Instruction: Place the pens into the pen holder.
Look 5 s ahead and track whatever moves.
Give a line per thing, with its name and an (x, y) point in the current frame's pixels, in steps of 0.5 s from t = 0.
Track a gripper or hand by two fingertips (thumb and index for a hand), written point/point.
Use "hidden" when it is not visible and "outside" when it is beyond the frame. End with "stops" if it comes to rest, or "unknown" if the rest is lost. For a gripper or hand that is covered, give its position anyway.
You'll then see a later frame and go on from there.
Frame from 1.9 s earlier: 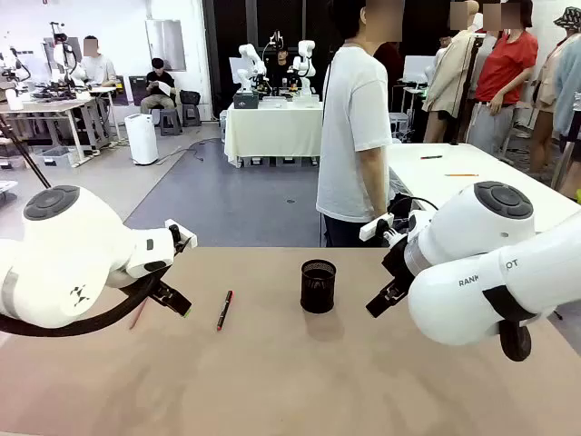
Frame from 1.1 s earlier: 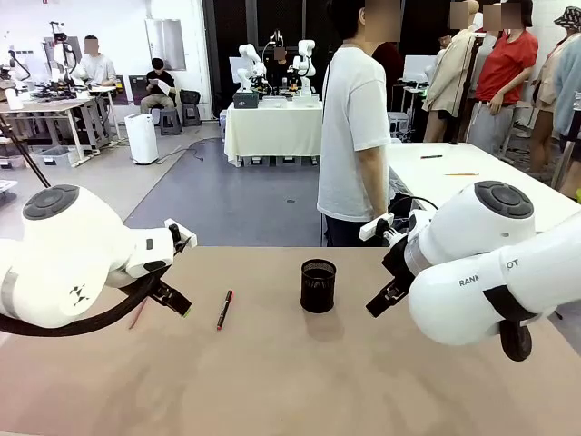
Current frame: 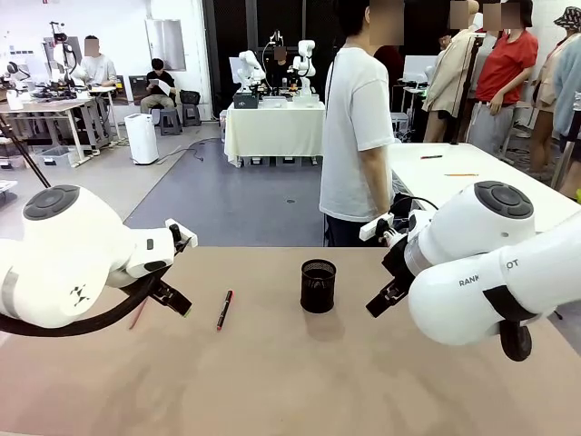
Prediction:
robot's left gripper: (186, 313)/(157, 293) (208, 304)/(186, 277) (211, 302)/(189, 275) (211, 303)/(190, 276) (210, 310)/(191, 283) (190, 279)/(178, 259) (156, 245)/(145, 226) (133, 220)/(122, 204) (123, 202)/(113, 187) (116, 178)/(108, 163) (116, 174)/(108, 160)
robot's right gripper: (399, 292)/(370, 313) (419, 292)/(391, 319) (423, 294)/(394, 321) (423, 294)/(394, 321) (407, 294)/(378, 317) (402, 263)/(378, 280) (443, 217)/(425, 229) (479, 176)/(472, 188) (509, 160)/(503, 170) (508, 168)/(503, 179) (511, 168)/(505, 179)

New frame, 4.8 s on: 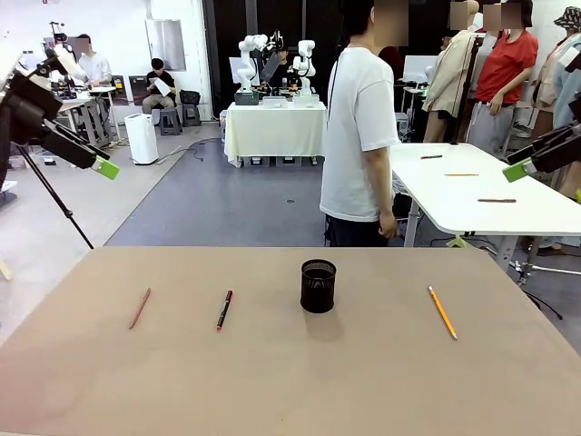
black and red pen: (431, 157) (431, 157) (431, 157) (431, 157) (431, 157) (431, 143) (426, 136) (419, 152) (428, 161) (441, 168) (443, 168)
hand on the left: (398, 233)/(391, 238) (396, 233)/(389, 238) (394, 234)/(387, 239) (388, 235)/(381, 239) (382, 236)/(375, 240) (391, 218)/(384, 224) (409, 178)/(405, 186) (422, 152)/(421, 158) (428, 162)/(425, 169) (437, 171)/(433, 177) (448, 171)/(446, 178)
hand on the right: outside outside (397, 161)/(395, 167) (416, 153)/(419, 157) (426, 153)/(434, 155) (428, 141)/(431, 145) (423, 133)/(423, 138) (408, 145)/(411, 150) (419, 154)/(424, 158) (445, 166)/(451, 169) (445, 166)/(448, 169)
robot's right gripper: (511, 167)/(505, 178) (511, 169)/(505, 180) (511, 169)/(505, 180) (510, 170)/(504, 181) (477, 205)/(458, 218) (497, 256)/(468, 273) (497, 253)/(467, 270) (497, 252)/(467, 270) (492, 256)/(461, 272) (481, 264)/(449, 277) (475, 286)/(439, 293)

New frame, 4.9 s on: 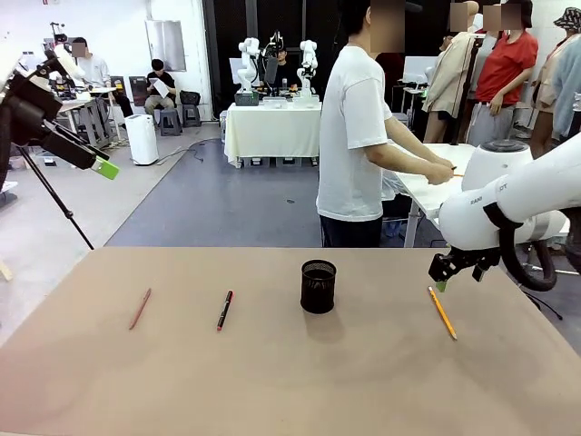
yellow pencil: (442, 312) (442, 312) (442, 312) (443, 313) (445, 314) (448, 316) (432, 287) (422, 243) (435, 210) (449, 189) (463, 170)
yellow pencil: (461, 174) hidden hidden hidden hidden (396, 144) (397, 145) (392, 150) (364, 168) (342, 202) (324, 239)
black and red pen: (447, 170) (428, 161) (412, 153) (409, 152) (404, 146) (398, 141) (399, 142) (392, 149) (366, 165) (366, 174) (374, 182)
pink pen: hidden hidden hidden hidden hidden (396, 145) (397, 148) (392, 152) (366, 169) (367, 178) (374, 185)
hand on the left: (452, 173)/(449, 179) (433, 165)/(432, 173) (426, 162)/(427, 171) (454, 172)/(457, 181) (428, 162)/(429, 171) (402, 151)/(401, 160) (404, 148)/(403, 156) (399, 147)/(399, 154) (371, 160)/(372, 168) (347, 190)/(346, 198) (325, 223)/(322, 232)
hand on the right: (449, 167)/(453, 171) (428, 159)/(430, 164) (409, 153)/(410, 159) (401, 151)/(403, 158) (400, 146)/(401, 152) (399, 140)/(400, 146) (399, 141)/(401, 147) (391, 145)/(394, 152) (370, 163)/(370, 174) (370, 173)/(367, 185) (375, 180)/(370, 191)
robot's right gripper: (477, 281)/(442, 289) (466, 298)/(429, 302) (458, 298)/(423, 299) (455, 298)/(422, 298) (444, 298)/(428, 298) (438, 300)/(435, 300) (425, 279)/(422, 279) (406, 222)/(404, 222) (425, 184)/(425, 183) (429, 174)/(429, 174) (430, 173)/(430, 172)

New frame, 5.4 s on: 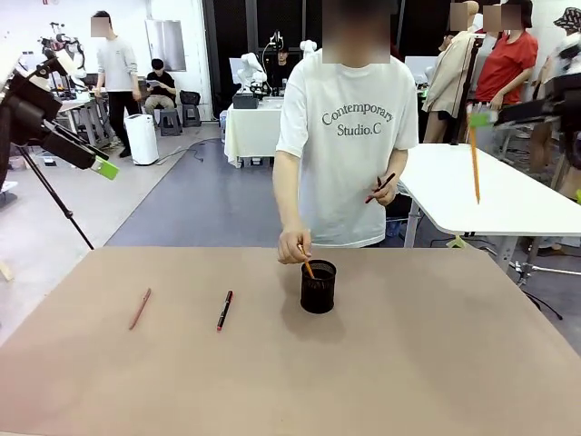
yellow pencil: (474, 154) (518, 119) (527, 122) stops
black and red pen: (380, 188) (360, 191) (349, 193) (336, 220) (324, 248) (311, 276) stops
pink pen: (380, 191) (367, 194) (351, 198) (352, 198) (353, 199) (354, 199) (342, 206) (311, 237) (314, 274) stops
hand on the left: (307, 249)/(302, 259) (337, 181)/(328, 195) (343, 186)/(339, 194) (344, 186)/(342, 195) (344, 186)/(345, 196) (345, 186)/(348, 197) (338, 196)/(337, 202) (301, 211)/(297, 218) (307, 237)/(297, 241) (298, 240)/(291, 245) (289, 244)/(285, 249)
hand on the right: (379, 186)/(372, 195) (358, 186)/(351, 195) (342, 189)/(334, 200) (344, 192)/(337, 201) (346, 196)/(340, 202) (349, 199)/(343, 203) (355, 202)/(349, 209) (374, 214)/(371, 228) (382, 220)/(380, 233) (385, 231)/(385, 241) (388, 241)/(390, 248)
robot's right gripper: (467, 128)/(468, 127) (523, 85)/(524, 85) (534, 89)/(535, 88) stops

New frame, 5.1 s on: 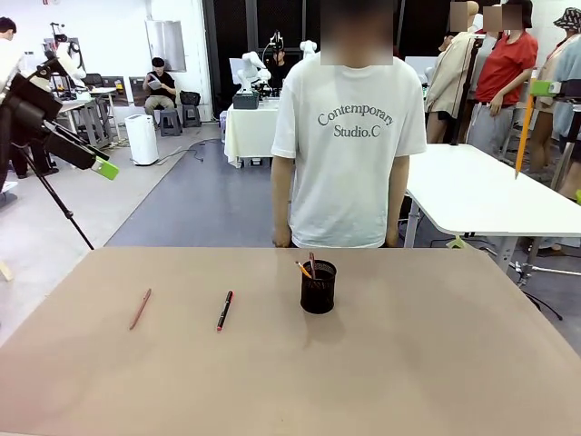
yellow pencil: (526, 124) (478, 161) (431, 198) (396, 221) (381, 221) (366, 222) (354, 224) (332, 231) (320, 240) (321, 250) (326, 259)
robot's right gripper: (532, 90)/(533, 90) (486, 124)/(487, 123) (427, 173)/(428, 173) (388, 193)/(389, 194) (364, 192)/(365, 193) (365, 197)/(366, 198) (362, 198)/(363, 200) (330, 206)/(330, 207) (314, 220)/(314, 222) (320, 225)/(320, 227) (325, 235)/(325, 236)

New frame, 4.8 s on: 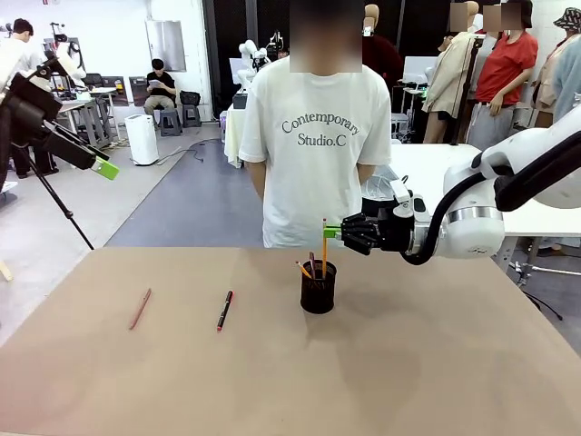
yellow pencil: (324, 255) (330, 263) (326, 268) (322, 273) (318, 278) stops
robot's right gripper: (323, 232)/(323, 233) (329, 234)/(329, 239) (333, 228)/(334, 243) (338, 223)/(341, 243) (338, 224)/(341, 244) (355, 207)/(364, 226) (386, 175)/(394, 195) (423, 165)/(429, 179) (452, 161)/(459, 173) (465, 174)/(472, 184) (465, 174)/(472, 184)

